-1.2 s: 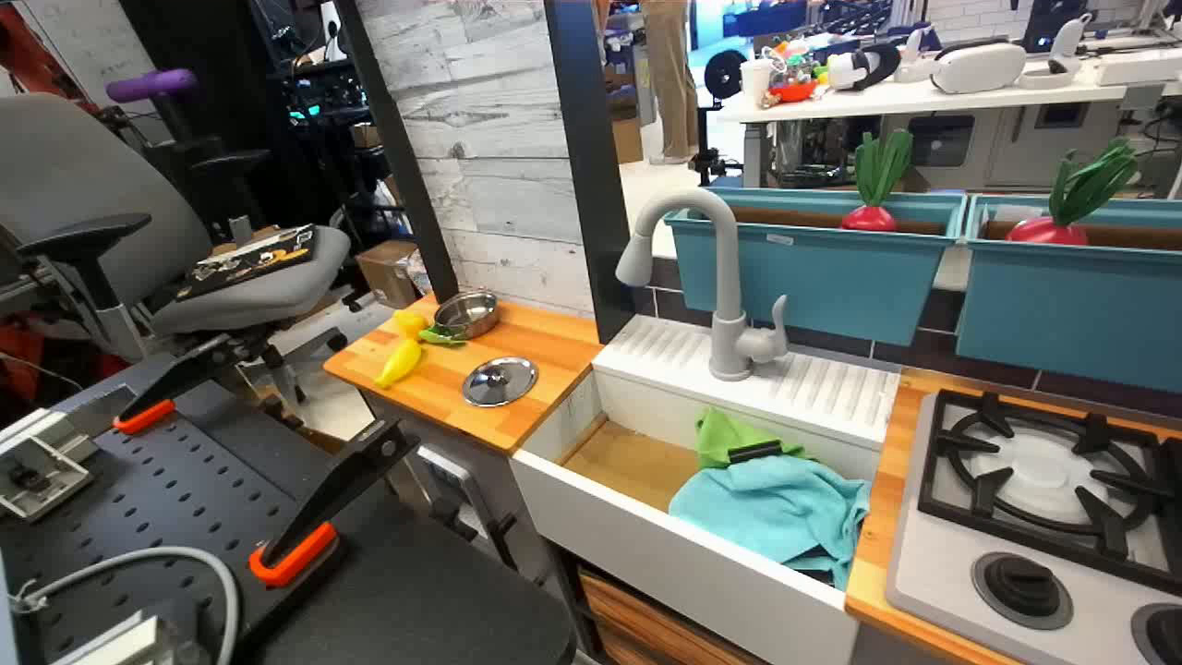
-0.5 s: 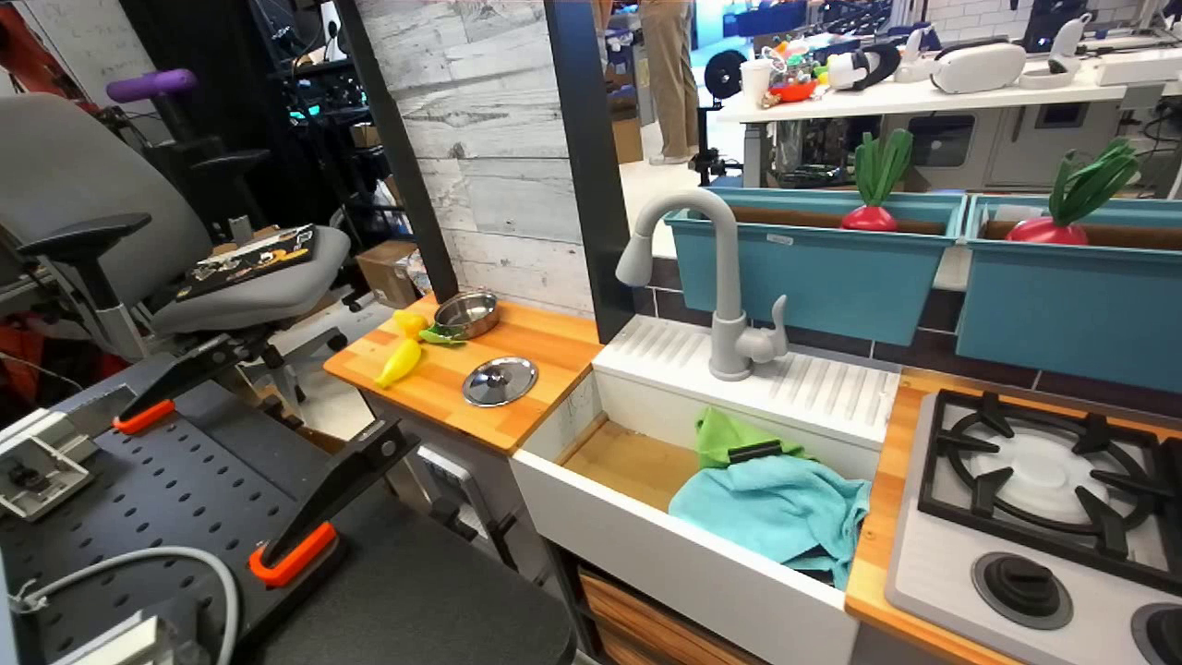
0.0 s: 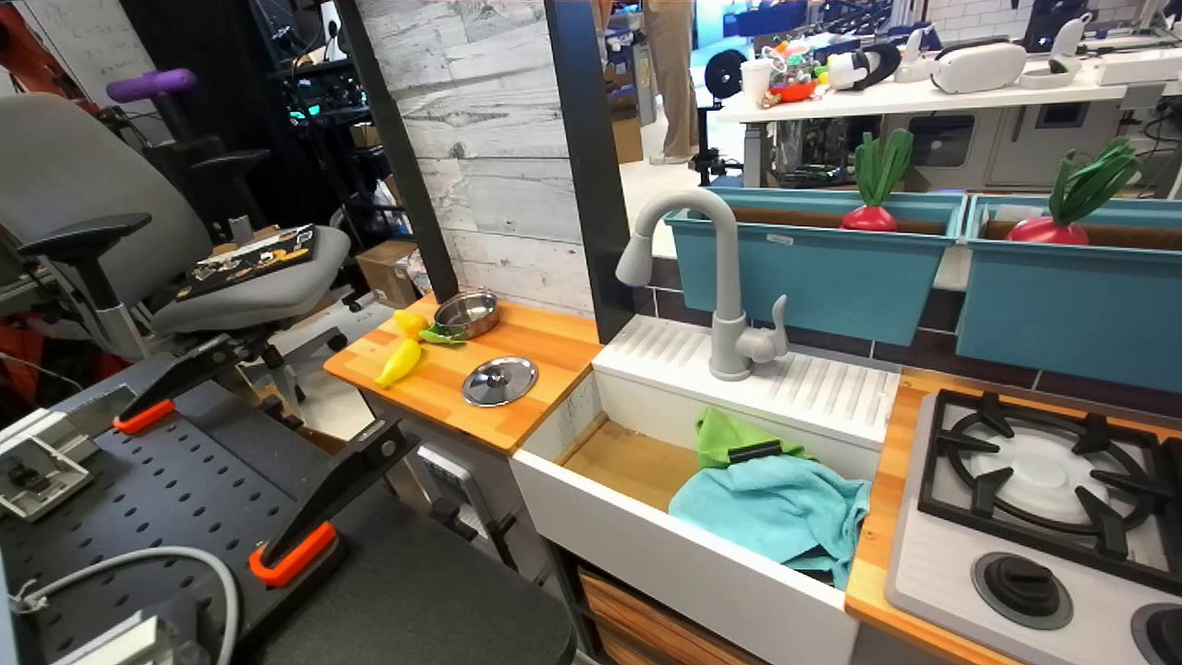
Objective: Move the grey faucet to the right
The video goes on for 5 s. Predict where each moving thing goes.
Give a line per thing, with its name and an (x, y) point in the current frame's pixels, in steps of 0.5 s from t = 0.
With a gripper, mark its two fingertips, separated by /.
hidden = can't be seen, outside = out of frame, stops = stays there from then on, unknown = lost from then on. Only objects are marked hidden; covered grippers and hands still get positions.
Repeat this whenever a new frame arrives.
gripper: outside outside outside outside outside outside (327, 27)/(317, 25) (492, 94)/(474, 70) (581, 153)/(564, 118) (633, 191)/(619, 152) (658, 237)/(644, 197)

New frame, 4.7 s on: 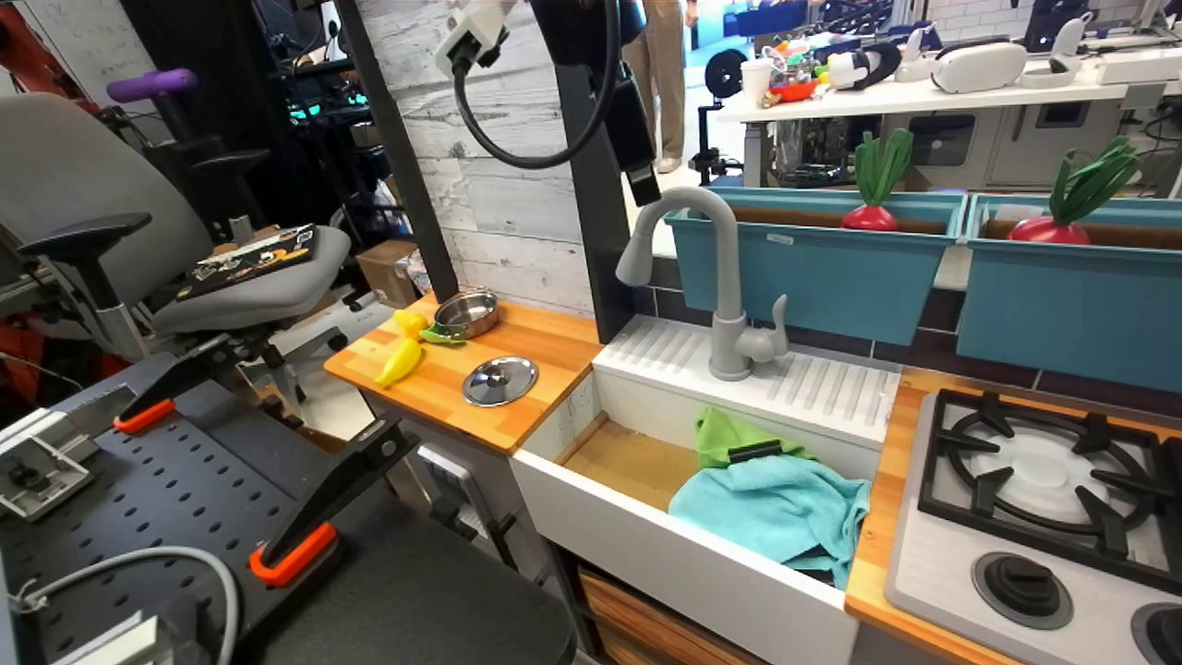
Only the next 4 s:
gripper: (648, 204)/(634, 165) (654, 249)/(641, 209) (647, 242)/(641, 226) (648, 237)/(643, 228) (648, 244)/(641, 235) (662, 255)/(649, 247) (672, 259)/(655, 252) (682, 260)/(656, 252) (747, 227)/(657, 212)

